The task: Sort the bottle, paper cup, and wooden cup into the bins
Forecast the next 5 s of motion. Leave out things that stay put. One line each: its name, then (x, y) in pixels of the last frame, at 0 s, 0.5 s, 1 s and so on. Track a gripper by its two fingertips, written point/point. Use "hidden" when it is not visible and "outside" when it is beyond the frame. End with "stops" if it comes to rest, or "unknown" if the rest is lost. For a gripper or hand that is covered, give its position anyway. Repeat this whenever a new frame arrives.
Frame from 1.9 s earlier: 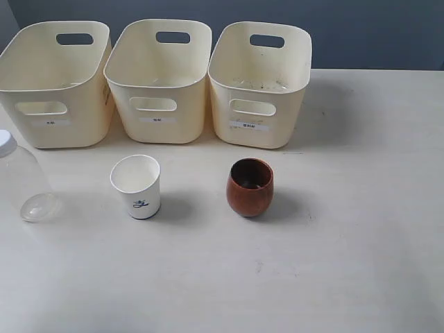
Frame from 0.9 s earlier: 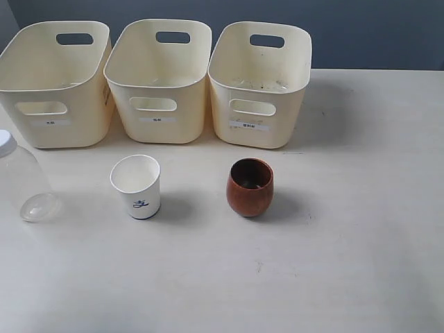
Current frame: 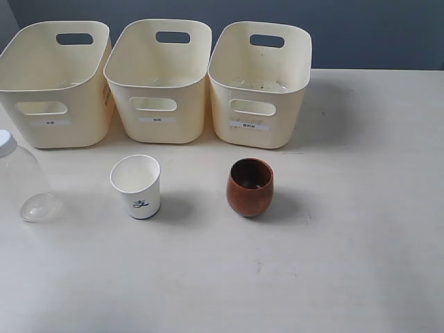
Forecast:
clear plastic bottle with white cap: (24, 178) (24, 178) (24, 178) (24, 178) (24, 178) (24, 178) (24, 178) (24, 178) (24, 177) (26, 153) (41, 52)
robot's right gripper: outside outside (361, 13)/(361, 13) (232, 69)/(232, 69) (226, 121)/(226, 121) (140, 98)/(150, 82) (50, 112)/(69, 89) outside/(9, 116) outside/(3, 118) outside outside

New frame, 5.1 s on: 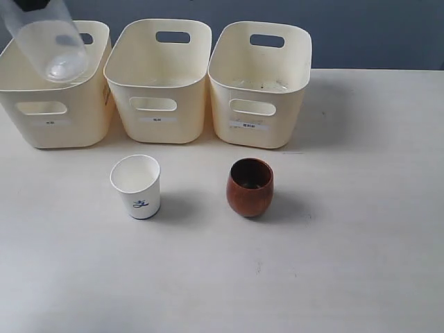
clear plastic bottle with white cap: (44, 31) (177, 28) (230, 28) (264, 30) (260, 50) (255, 70) (248, 79) stops
robot's right gripper: outside outside outside outside (247, 29)/(262, 17) (245, 52)/(259, 41) (239, 54)/(252, 43) (251, 7)/outside (248, 99)/(251, 86) (232, 171)/(241, 145) (235, 192)/(245, 168)

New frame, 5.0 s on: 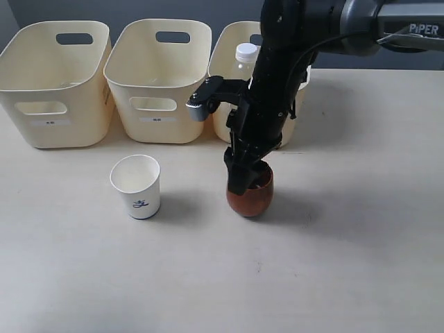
brown wooden cup: (250, 187) (223, 142) (195, 97) (141, 51) (78, 18) (64, 43) (75, 94) stops
robot's right gripper: (235, 192)/(245, 168) (241, 194)/(242, 191) (224, 160)/(225, 157) (123, 42)/(124, 38) (73, 26)/(75, 22) (57, 49)/(59, 46) (50, 52)/(61, 29) (102, 40)/(111, 18) (117, 166)/(124, 143) (126, 202)/(131, 180) (132, 212)/(136, 192)

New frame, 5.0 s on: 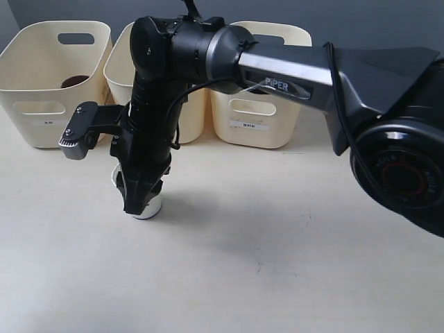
white paper cup with blue logo: (138, 187) (142, 191) (135, 89) (155, 7) (165, 47) (173, 53) (159, 95) stops
robot's right gripper: (132, 212)/(136, 192) (135, 201)/(135, 200) (115, 125)/(115, 124) (145, 15)/(145, 14) (156, 53)/(156, 52) (162, 68)/(164, 66) (161, 73)/(170, 61) (162, 22)/(162, 22) (237, 47)/(237, 47) (344, 76)/(344, 76) (384, 49)/(384, 49)

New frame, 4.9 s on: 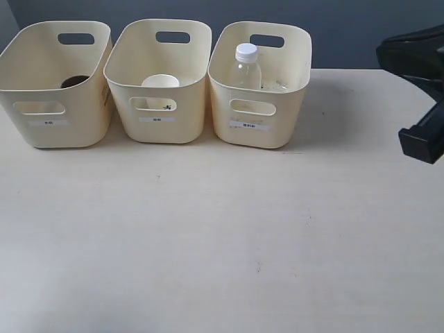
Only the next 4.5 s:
robot's right gripper: (383, 49)/(383, 49) (384, 54)/(384, 54) outside outside outside outside stops

